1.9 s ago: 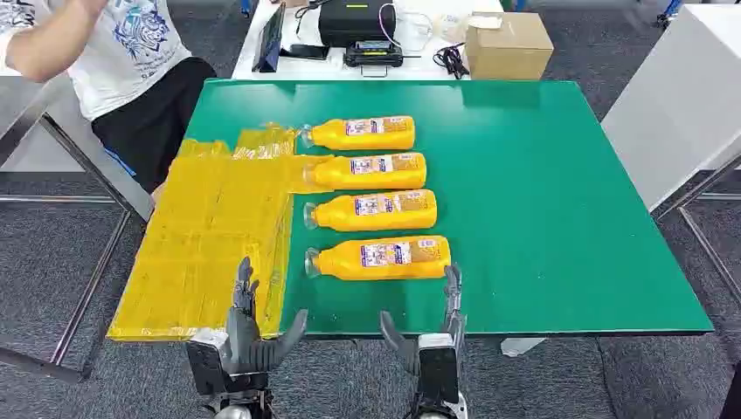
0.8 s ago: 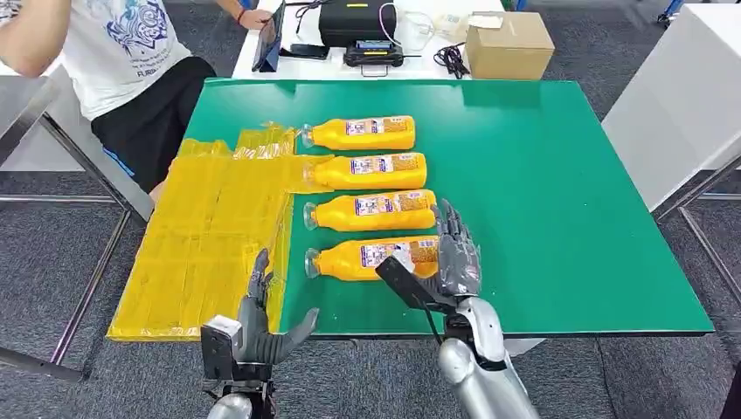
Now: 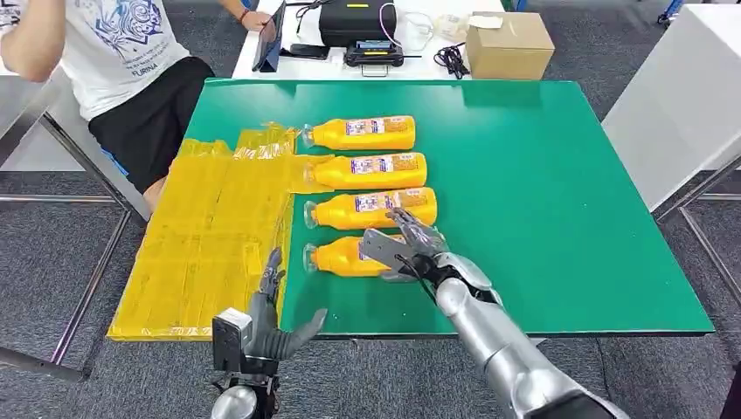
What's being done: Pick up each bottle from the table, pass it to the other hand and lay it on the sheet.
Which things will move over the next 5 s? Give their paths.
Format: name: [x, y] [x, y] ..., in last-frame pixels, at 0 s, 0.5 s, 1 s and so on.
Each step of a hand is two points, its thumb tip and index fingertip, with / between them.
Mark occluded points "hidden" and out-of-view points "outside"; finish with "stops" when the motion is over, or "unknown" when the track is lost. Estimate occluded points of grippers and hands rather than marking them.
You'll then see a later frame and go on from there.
orange detergent bottle: [380, 256] [380, 255] [380, 254] [379, 255] [364, 246] [366, 229] [369, 220] [352, 245] [335, 265] [321, 278] [300, 285]
orange detergent bottle: [374, 209] [373, 204] [373, 204] [373, 204] [373, 204] [373, 204] [373, 204] [373, 204] [373, 204] [376, 210] [394, 240]
left robot hand: [323, 311]/[277, 249] [318, 304]/[272, 245] [318, 305]/[272, 248] [320, 306]/[275, 252] [315, 305]/[266, 250] [302, 302]/[250, 251] [294, 300]/[241, 249] [313, 300]/[265, 241] [325, 304]/[276, 246] [332, 308]/[283, 252] [334, 309]/[286, 254]
right robot hand: [384, 277]/[389, 213] [386, 278]/[386, 214] [401, 280]/[387, 223] [406, 280]/[392, 232] [395, 279]/[383, 230] [391, 269]/[393, 218] [386, 264]/[400, 210] [366, 287]/[380, 224] [351, 306]/[361, 244] [338, 319]/[344, 258] [320, 326]/[323, 266]
human hand on the left: outside outside outside outside outside outside outside outside outside [163, 50]/[154, 40] [330, 206]/[325, 222]

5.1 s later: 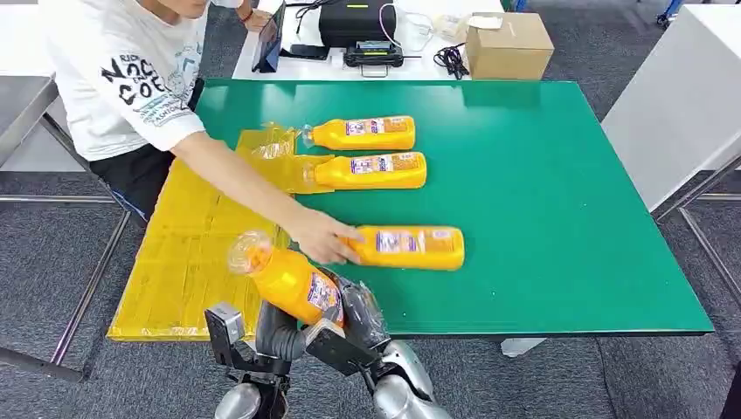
orange detergent bottle: [295, 286] [294, 287] [291, 287] [290, 285] [290, 282] [283, 282] [276, 288] [264, 288] [236, 254] [220, 236] [218, 236]
left robot hand: [335, 309]/[287, 255] [328, 304]/[293, 249] [322, 302]/[293, 253] [321, 298]/[293, 246] [323, 295]/[294, 242] [311, 290]/[282, 241] [302, 293]/[273, 246] [295, 292]/[261, 248] [270, 255]/[226, 209] [255, 237]/[208, 191] [252, 236]/[206, 190]
right robot hand: [316, 328]/[318, 267] [313, 326]/[315, 269] [311, 325]/[308, 262] [312, 319]/[323, 253] [315, 318]/[331, 249] [336, 316]/[336, 244] [377, 330]/[334, 247] [391, 334]/[352, 244] [401, 311]/[381, 209] [399, 302]/[383, 196] [399, 302]/[383, 196]
human hand on the left: [364, 237]/[359, 258] [362, 247]/[360, 265] [211, 105]/[210, 112] [188, 60]/[192, 67] [175, 28]/[181, 36] [177, 28]/[184, 37] [185, 36]/[191, 44] [185, 38]/[192, 46] [182, 40]/[195, 50] stops

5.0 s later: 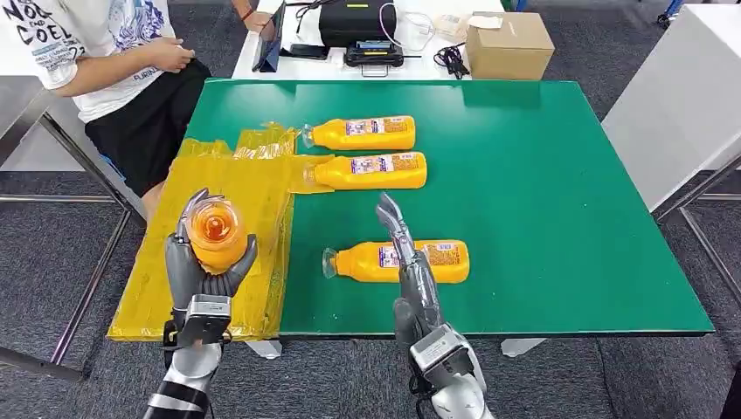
orange detergent bottle: [218, 236] [255, 228] [206, 248] [203, 249] [201, 253] [206, 255] [209, 257] [212, 245] [211, 159] [226, 135] [229, 133]
left robot hand: [252, 236]/[206, 190] [276, 249]/[258, 194] [235, 266]/[251, 220] [233, 267]/[248, 221] [233, 272]/[250, 227] [246, 265]/[253, 216] [255, 258]/[251, 206] [242, 238]/[225, 195] [215, 220]/[146, 175] [216, 223]/[134, 177] [233, 232]/[156, 182]
right robot hand: [399, 302]/[383, 196] [396, 295]/[367, 197] [390, 291]/[361, 201] [390, 291]/[360, 204] [387, 288]/[358, 206] [379, 283]/[348, 211] [373, 279]/[345, 216] [372, 276]/[350, 216] [373, 266]/[399, 201] [389, 268]/[415, 201] [394, 276]/[406, 213]
human hand on the left: [182, 41]/[195, 53] [183, 45]/[197, 56] [176, 44]/[188, 53] [177, 45]/[188, 54] [181, 47]/[191, 57] [175, 88]/[180, 99] [164, 146]/[159, 162] [178, 221]/[159, 255] [184, 145]/[166, 168] [196, 109]/[186, 127] [185, 74]/[186, 86]

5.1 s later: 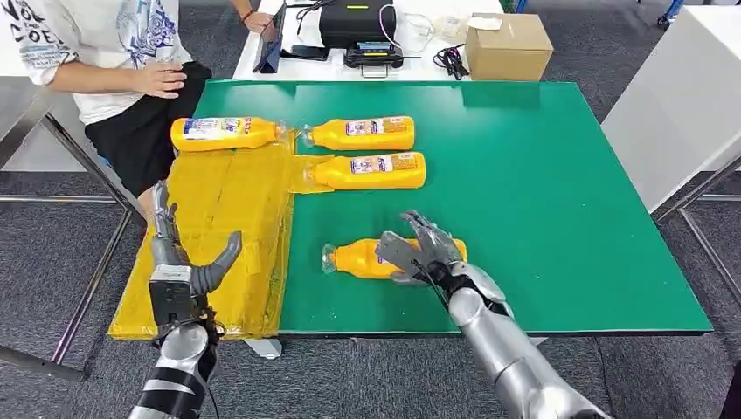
orange detergent bottle: [398, 258] [398, 258] [398, 258] [396, 256] [397, 244] [432, 230] [468, 217] [423, 229] [406, 235] [397, 233] [333, 260]
left robot hand: [237, 234]/[161, 183] [248, 233]/[177, 183] [254, 232]/[187, 183] [259, 232]/[191, 183] [266, 235]/[202, 183] [278, 246]/[225, 190] [289, 257]/[249, 197] [311, 269]/[281, 199] [316, 272]/[288, 199] [321, 276]/[294, 201] [328, 281]/[296, 216]
right robot hand: [394, 278]/[403, 215] [400, 280]/[397, 220] [409, 283]/[398, 225] [415, 283]/[406, 229] [414, 275]/[414, 226] [432, 263]/[459, 213] [450, 251]/[504, 199] [405, 266]/[455, 224] [390, 271]/[435, 231] [381, 271]/[426, 232] [331, 306]/[363, 257]
human hand on the left: [182, 66]/[185, 78] [169, 123]/[164, 141] [165, 171]/[152, 199] [153, 178]/[139, 206] [156, 177]/[143, 205] [156, 177]/[143, 204] [155, 177]/[144, 204] [157, 176]/[145, 203] [155, 173]/[143, 197] [151, 175]/[141, 199] [150, 177]/[140, 199]
human hand on the right: [272, 17]/[267, 28] [272, 17]/[267, 28] [272, 17]/[267, 28] outside outside outside [182, 79]/[195, 83] [187, 80]/[196, 85] [179, 84]/[188, 92] stops

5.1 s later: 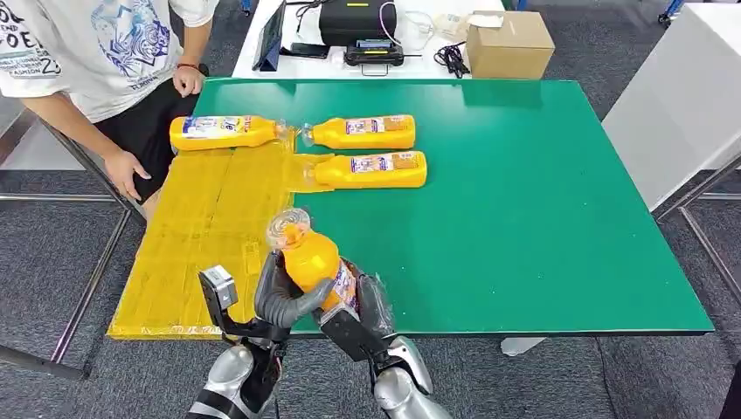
orange detergent bottle: [317, 267] [309, 267] [308, 267] [295, 257] [282, 246] [251, 227] [212, 203] [192, 218] [185, 234] [184, 245] [184, 254]
orange detergent bottle: [368, 171] [368, 171] [368, 171] [386, 211] [404, 251] [412, 264] [405, 256] stops
left robot hand: [330, 282]/[296, 220] [326, 279]/[300, 209] [330, 278]/[311, 214] [318, 265]/[294, 207] [307, 251]/[276, 200] [278, 230]/[232, 186] [245, 205]/[207, 159] [231, 230]/[228, 182] [226, 250]/[239, 204] [224, 260]/[239, 217] [228, 268]/[241, 225]
right robot hand: [320, 315]/[347, 263] [310, 316]/[338, 265] [308, 315]/[336, 266] [308, 296]/[343, 238] [308, 277]/[349, 210] [327, 260]/[348, 190] [355, 256]/[359, 178] [392, 249]/[399, 164] [407, 245]/[416, 159] [407, 242]/[413, 160] [405, 240]/[408, 163]
human hand on the left: [149, 177]/[140, 199] [149, 177]/[140, 200] [222, 102]/[221, 119] [280, 163]/[279, 180] [337, 224]/[336, 241] [360, 247]/[347, 263] [352, 230]/[339, 252] [244, 148]/[232, 163] [173, 118]/[164, 132] [144, 133]/[138, 151] [124, 154]/[118, 177]
human hand on the right: [177, 86]/[185, 95] [176, 86]/[184, 95] [175, 87]/[185, 96] [171, 93]/[178, 102] [166, 99]/[172, 109] [166, 96]/[171, 106] [170, 93]/[175, 102] [165, 86]/[171, 97] [164, 83]/[171, 94] [168, 82]/[175, 92] [172, 81]/[179, 90]

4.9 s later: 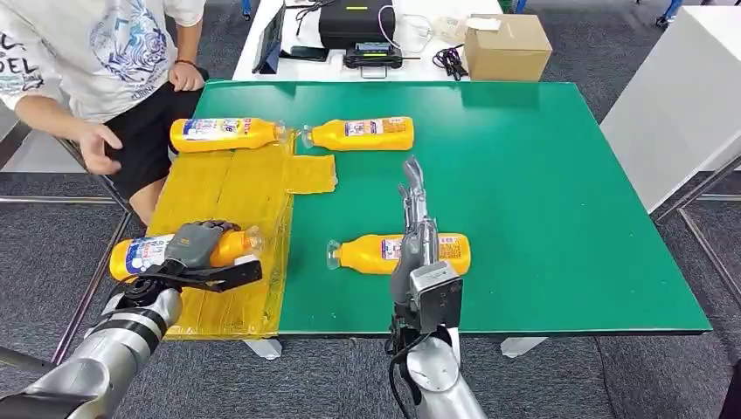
orange detergent bottle: [183, 253] [186, 255] [189, 256] [190, 248] [199, 216] [215, 170] [220, 156] stops
orange detergent bottle: [403, 255] [403, 255] [403, 255] [403, 255] [403, 254] [403, 253] [403, 251] [402, 250] [397, 241] [392, 225] [412, 213]
orange detergent bottle: [361, 133] [361, 133] [361, 133] [361, 133] [361, 133] [361, 133] [361, 133] [361, 133] [361, 133] [364, 135] [374, 144]
left robot hand: [222, 267]/[239, 227] [248, 269]/[252, 220] [274, 271]/[266, 213] [255, 248]/[251, 198] [240, 235]/[212, 186] [228, 230]/[158, 176] [235, 230]/[160, 174] [245, 231]/[175, 174] [263, 235]/[201, 176] [280, 249]/[229, 189] [296, 253]/[258, 190]
right robot hand: [406, 240]/[410, 162] [398, 240]/[402, 167] [389, 240]/[394, 172] [383, 240]/[389, 176] [387, 251]/[396, 191] [397, 267]/[412, 215] [410, 275]/[420, 216] [412, 275]/[415, 218] [414, 270]/[411, 223] [405, 260]/[422, 215] [420, 255]/[446, 205]
human hand on the left: [120, 145]/[117, 167] [136, 190]/[124, 219] [152, 235]/[132, 272] [157, 223]/[139, 259] [165, 193]/[153, 225] [175, 151]/[173, 177] [166, 134]/[163, 169] [156, 157]/[152, 185] [155, 166]/[144, 192] [151, 166]/[141, 192] [145, 170]/[134, 194]
human hand on the right: [171, 81]/[178, 90] [173, 82]/[180, 91] [175, 82]/[182, 91] [174, 81]/[181, 90] [173, 80]/[180, 89] [173, 80]/[180, 89] [173, 79]/[179, 88] [173, 77]/[180, 86] [168, 72]/[173, 81] [179, 61]/[185, 71] [314, 150]/[345, 153]

